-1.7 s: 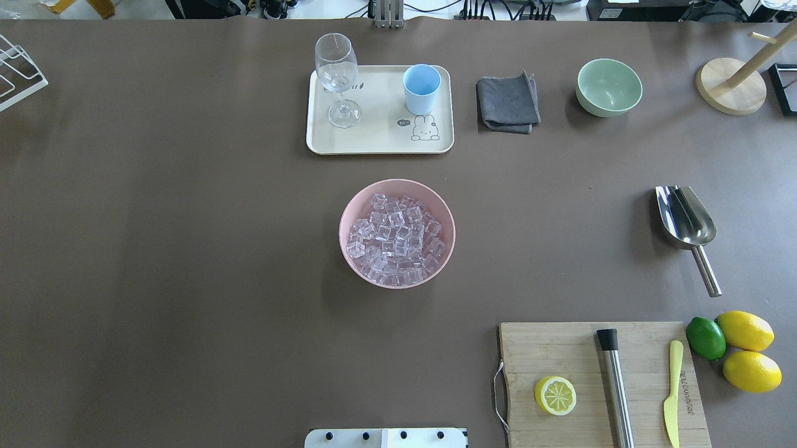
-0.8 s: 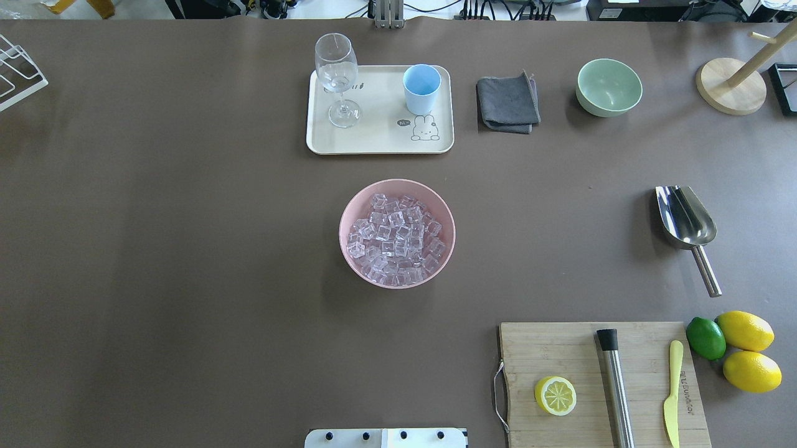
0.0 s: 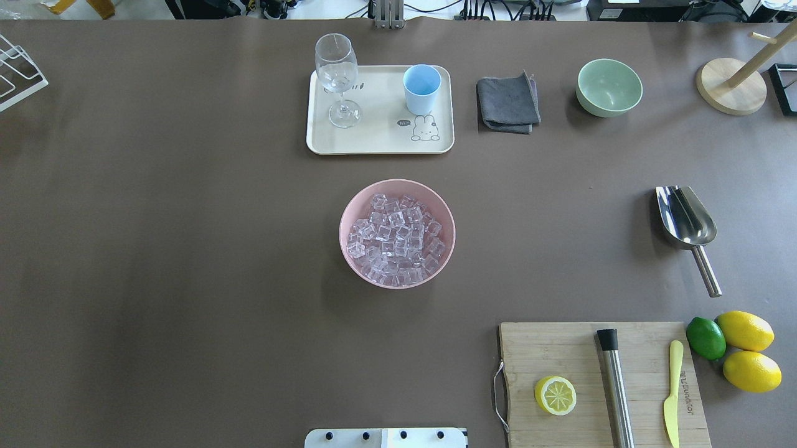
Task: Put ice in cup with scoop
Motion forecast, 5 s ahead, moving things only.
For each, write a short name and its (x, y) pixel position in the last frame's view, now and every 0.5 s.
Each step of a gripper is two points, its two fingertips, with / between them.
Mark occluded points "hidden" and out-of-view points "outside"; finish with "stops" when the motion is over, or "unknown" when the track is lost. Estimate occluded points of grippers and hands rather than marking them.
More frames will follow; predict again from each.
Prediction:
metal scoop: (689, 230) (689, 230) (689, 230) (689, 230) (689, 230) (689, 230) (689, 230) (687, 231) (687, 210) (689, 183) (687, 164)
robot's left gripper: outside (19, 202)/(52, 216) (132, 232)/(147, 260) (181, 248)/(187, 284) (214, 263)/(217, 302) (265, 257)/(268, 299) (300, 240)/(290, 284) (312, 222)/(302, 266) (326, 211)/(319, 253) (340, 217)/(335, 260) (328, 220)/(320, 264)
robot's right gripper: outside (778, 199)/outside (735, 221)/(783, 221) (705, 240)/(751, 241) (690, 258)/(735, 257) (680, 273)/(724, 271) (681, 281)/(717, 279) (690, 285)/(700, 285) (688, 272)/(699, 272) (701, 243)/(712, 241) (726, 224)/(734, 217)

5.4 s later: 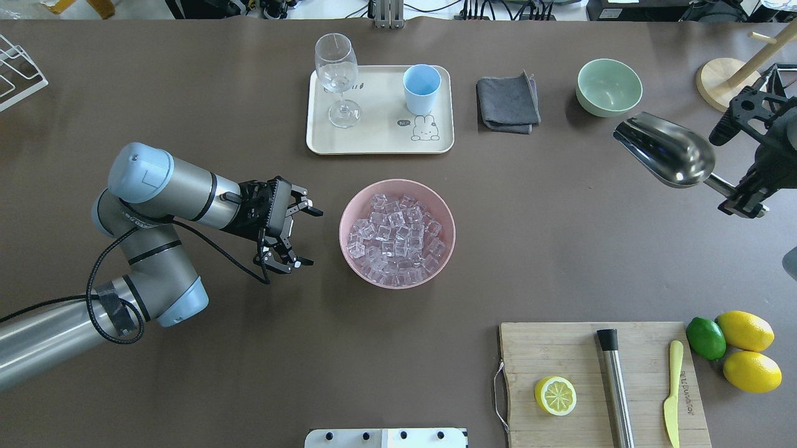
metal scoop: (677, 157) (630, 161) (610, 171) (582, 176) (553, 180) (527, 184) (511, 185) (496, 185) (485, 191) (477, 200) (469, 207)
robot's left gripper: (320, 219)/(311, 263) (321, 211)/(317, 255) (341, 220)/(338, 264) (340, 225)/(338, 270) (335, 227)/(333, 272) (334, 221)/(335, 265) (344, 215)/(345, 258) (349, 219)/(350, 263) stops
robot's right gripper: (722, 211)/(728, 202) (689, 203)/(693, 192) (677, 206)/(680, 194) (652, 216)/(651, 203) (626, 194)/(624, 182) (599, 172)/(596, 161) (575, 182)/(572, 171) (559, 181)/(556, 170) (552, 187)/(550, 177) (551, 199)/(548, 189) (539, 204)/(537, 194)

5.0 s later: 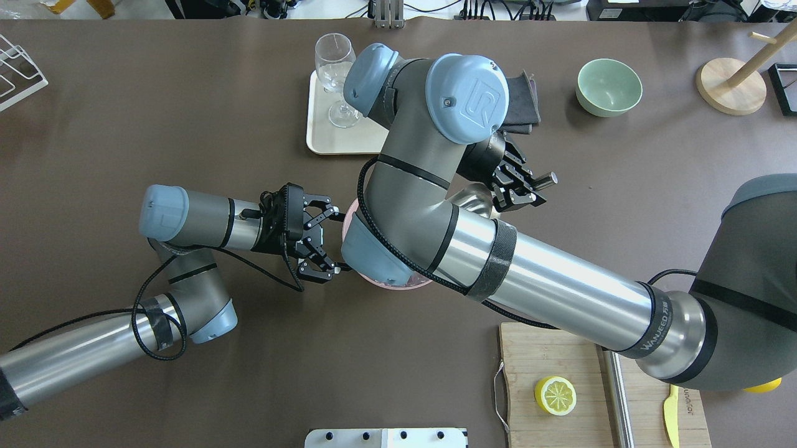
metal scoop: (470, 207) (458, 217) (451, 219) (446, 219) (445, 219) (445, 217) (441, 215) (438, 214) (437, 214) (439, 212) (441, 207)
pink bowl of ice: (400, 234) (401, 235) hidden (410, 233) (412, 231) (414, 230) (420, 229) stops
clear ice cubes: hidden hidden hidden hidden hidden (396, 216) (397, 214) (398, 212) (400, 213) (402, 211) (406, 203)
robot's left gripper: (351, 223)/(352, 268) (355, 223)/(355, 268) (358, 221)/(359, 266) (360, 220)/(361, 266) (361, 220)/(362, 265) (363, 220)/(364, 265) (367, 218)/(369, 263) stops
robot's right gripper: (540, 203)/(538, 193) (530, 214)/(528, 204) (522, 216)/(521, 206) (515, 217)/(514, 207) (514, 219)/(513, 209) (515, 222)/(515, 210) (512, 223)/(512, 212) (506, 225)/(507, 214) stops

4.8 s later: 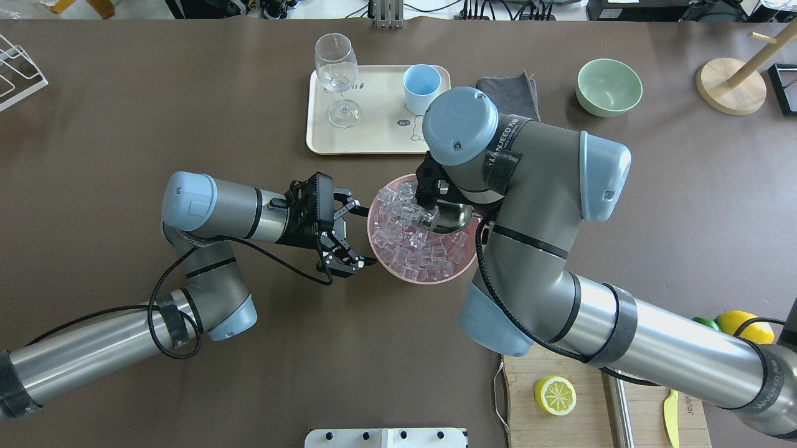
metal scoop: (441, 212) (441, 199) (441, 186) (441, 173) (448, 138) (466, 109) (487, 97) (485, 96) hidden hidden (468, 78)
clear ice cubes: (405, 208) (409, 193) (414, 179) (419, 164) (440, 139) (465, 112) (486, 95) hidden hidden hidden (443, 71)
robot's left gripper: (371, 217)/(374, 262) (371, 217)/(374, 262) (371, 217)/(374, 262) (359, 221)/(362, 265) (337, 219)/(340, 264) (274, 201)/(284, 245) (174, 150)/(198, 182) (64, 137)/(102, 158) outside outside outside
robot's right gripper: (507, 229)/(509, 217) (511, 231)/(514, 220) (505, 229)/(509, 218) (498, 217)/(503, 206) (496, 189)/(503, 180) (487, 169)/(496, 163) (513, 155)/(523, 151) (515, 147)/(525, 142) (505, 135)/(515, 130) (496, 127)/(506, 122) (493, 117)/(503, 112)

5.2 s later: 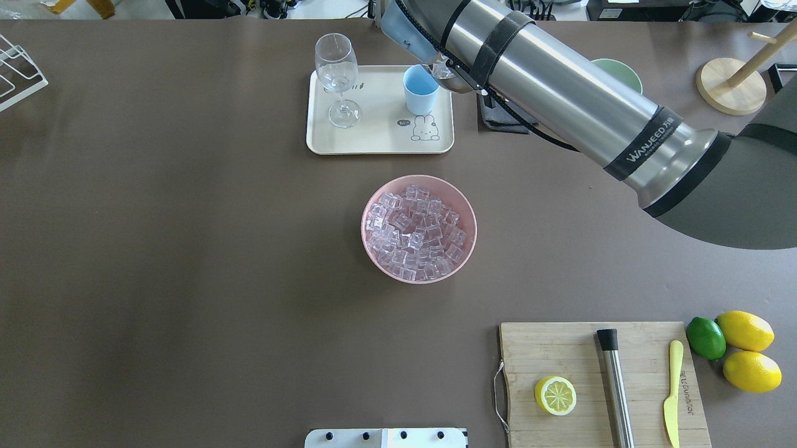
metal scoop: (468, 78) (465, 77) (465, 80) (463, 80) (461, 77) (465, 70) (509, 23) (573, 11) (607, 48) (617, 106) (626, 164)
clear ice cubes: (443, 71) (439, 70) (439, 76) (433, 86) stops
robot's right gripper: (490, 109)/(500, 104) (486, 106)/(496, 100) (494, 110)/(504, 105) (492, 106)/(502, 101) (487, 103)/(497, 98) (488, 101)/(498, 95) (534, 48)/(545, 44) (595, 41)/(608, 38) (642, 111)/(656, 110) (654, 185)/(667, 184) (632, 225)/(644, 226)

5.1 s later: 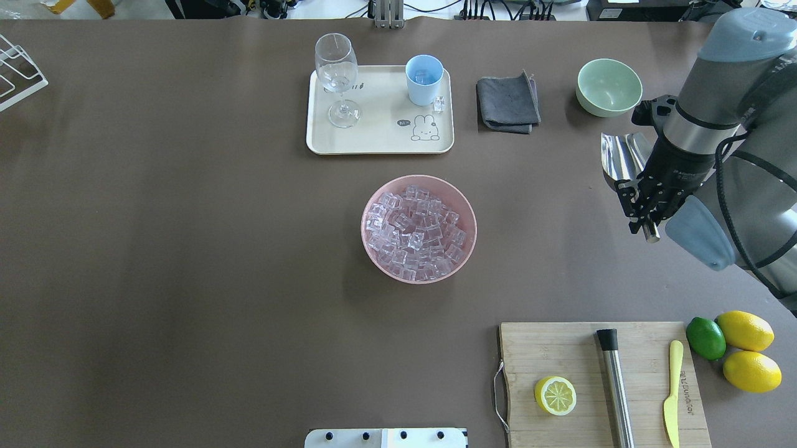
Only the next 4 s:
metal scoop: (628, 175) (626, 192) (625, 208) (624, 220) stops
robot's right gripper: (631, 231)/(644, 231) (637, 259)/(649, 259) (631, 267)/(643, 266) (623, 270)/(648, 269) (626, 229)/(678, 232) (740, 142)/outside outside outside outside

